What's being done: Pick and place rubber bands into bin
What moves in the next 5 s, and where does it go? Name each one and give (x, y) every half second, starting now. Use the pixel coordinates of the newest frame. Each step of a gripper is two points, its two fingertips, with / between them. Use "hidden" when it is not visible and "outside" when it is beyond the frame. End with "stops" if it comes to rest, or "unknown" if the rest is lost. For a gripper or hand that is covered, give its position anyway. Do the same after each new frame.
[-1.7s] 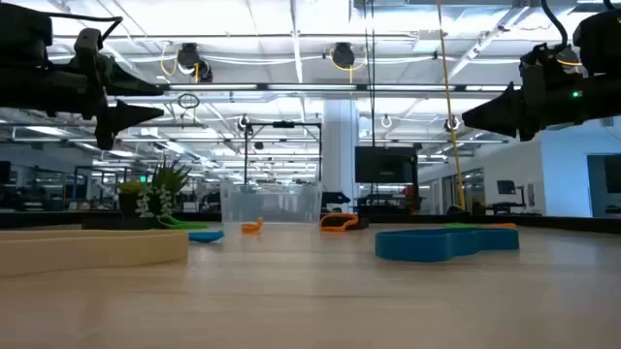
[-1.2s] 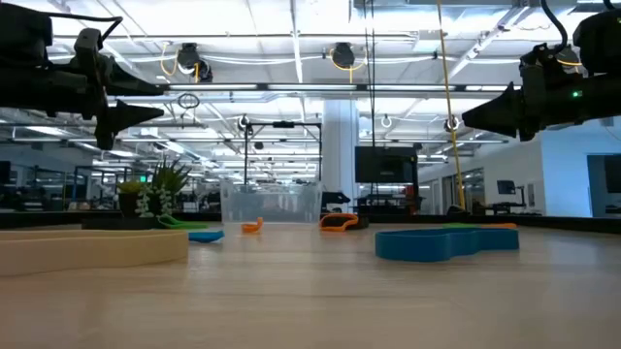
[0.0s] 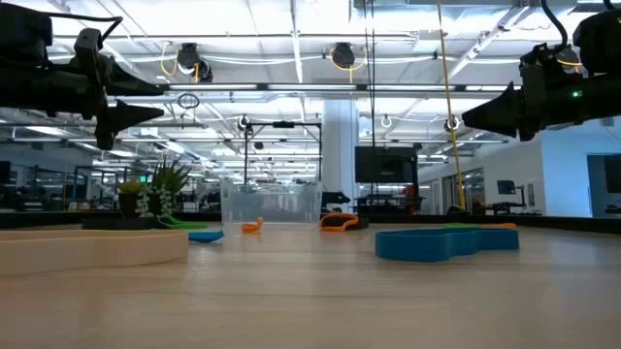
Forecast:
robot's left gripper: (165, 114)/(165, 94) (165, 114)/(165, 94) (165, 114)/(165, 94) (165, 114)/(165, 95) (165, 114)/(165, 95) (148, 139)/(155, 124) (128, 193)/(142, 187) (137, 204)/(151, 202) (134, 211)/(148, 210) (125, 226)/(140, 227) (126, 230)/(137, 230)

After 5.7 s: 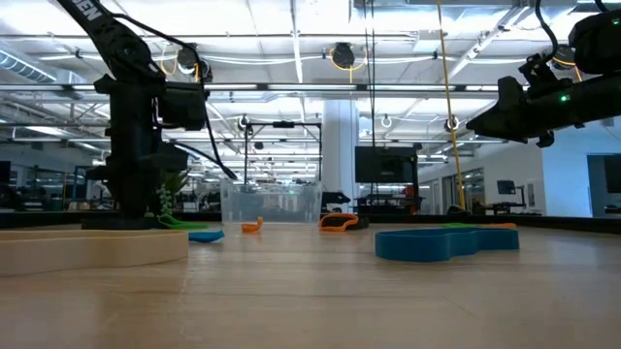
large black rubber band: (126, 224) (184, 160) (214, 80) (232, 119) (250, 158) (268, 197) (266, 202) (268, 214) stops
robot's left gripper: (138, 223)/(139, 223) (197, 122)/(197, 121) (224, 54)/(225, 54) (260, 58)/(261, 57) (271, 123)/(272, 122) (272, 183)/(273, 183) (271, 187)/(273, 187) (271, 184)/(275, 184) (261, 123)/(268, 118) (216, 71)/(222, 61) (197, 121)/(206, 114)

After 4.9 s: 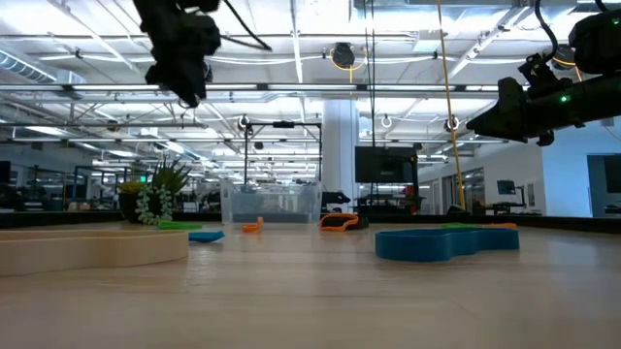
green rubber band: (180, 226) (180, 226) (180, 226) (180, 226) (180, 226) (180, 226) (180, 226) (191, 191) (211, 134) (230, 76) (242, 64)
robot's left gripper: (195, 110)/(203, 102) (177, 173)/(188, 171) (173, 201)/(186, 199) (179, 205)/(192, 203) (181, 204)/(195, 203) (172, 214)/(186, 213) (167, 227)/(181, 226) (166, 230)/(172, 229) (179, 223)/(180, 223) (232, 91)/(233, 91) (242, 45)/(242, 45)

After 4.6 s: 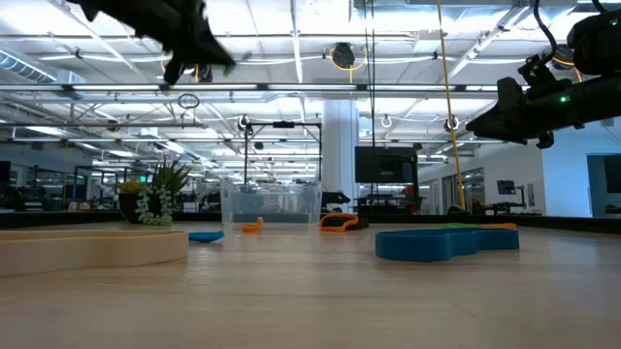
green rubber band: (234, 65) (244, 64) (258, 120) (268, 188) (274, 207) (274, 215) stops
robot's left gripper: (236, 59)/(236, 58) (247, 45)/(247, 45) (263, 119)/(263, 119) (271, 203)/(271, 203) (274, 202)/(276, 202) (272, 196)/(281, 196) (277, 104)/(283, 96) (265, 65)/(262, 55) (264, 138)/(248, 137) (270, 200)/(252, 202) (263, 222)/(246, 225)

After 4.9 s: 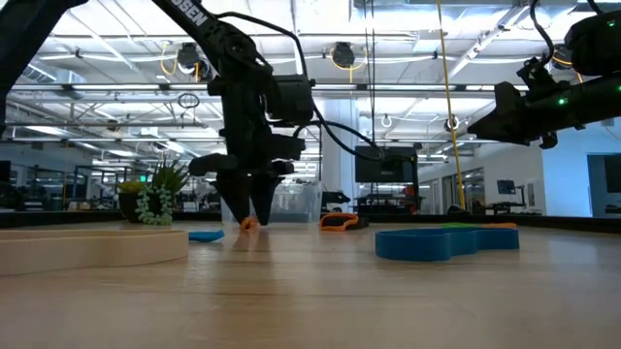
narrow orange rubber band: (249, 226) (249, 225) (248, 224) (248, 171) (251, 56) (256, 36) (273, 130) (272, 181) (271, 205) (269, 211) (269, 212)
robot's left gripper: (262, 222)/(245, 225) (262, 223)/(248, 224) (256, 223)/(255, 223) (250, 170)/(250, 170) (256, 25)/(256, 25) (265, 30)/(265, 30) (278, 125)/(278, 125) (277, 189)/(278, 189) (276, 194)/(276, 194) (271, 195)/(281, 193) (277, 93)/(288, 84)

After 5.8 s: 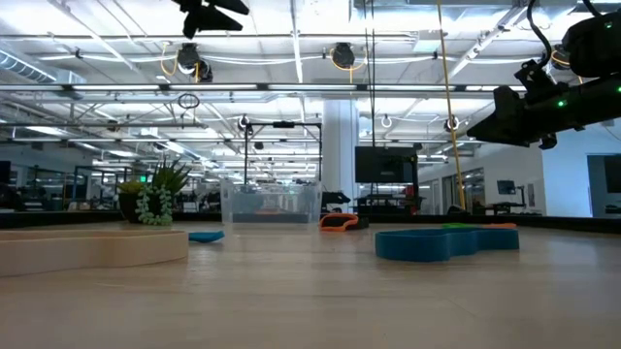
robot's left gripper: (240, 29)/(246, 14) (215, 60)/(218, 44) (201, 79)/(203, 63) (201, 77)/(202, 61) (202, 76)/(202, 58) (201, 83)/(201, 65) (201, 83)/(202, 66) (201, 84)/(201, 67) (201, 84)/(201, 67) (201, 84)/(201, 67) (199, 91)/(200, 74)
robot's right gripper: (471, 141)/(478, 143) (471, 141)/(478, 143) (467, 127)/(472, 130) (432, 101)/(438, 102) (384, 133)/(389, 135) (368, 170)/(374, 172) (360, 195)/(367, 196) (364, 205)/(371, 205) (364, 211)/(372, 212) (369, 221)/(373, 221) (371, 221)/(371, 221)

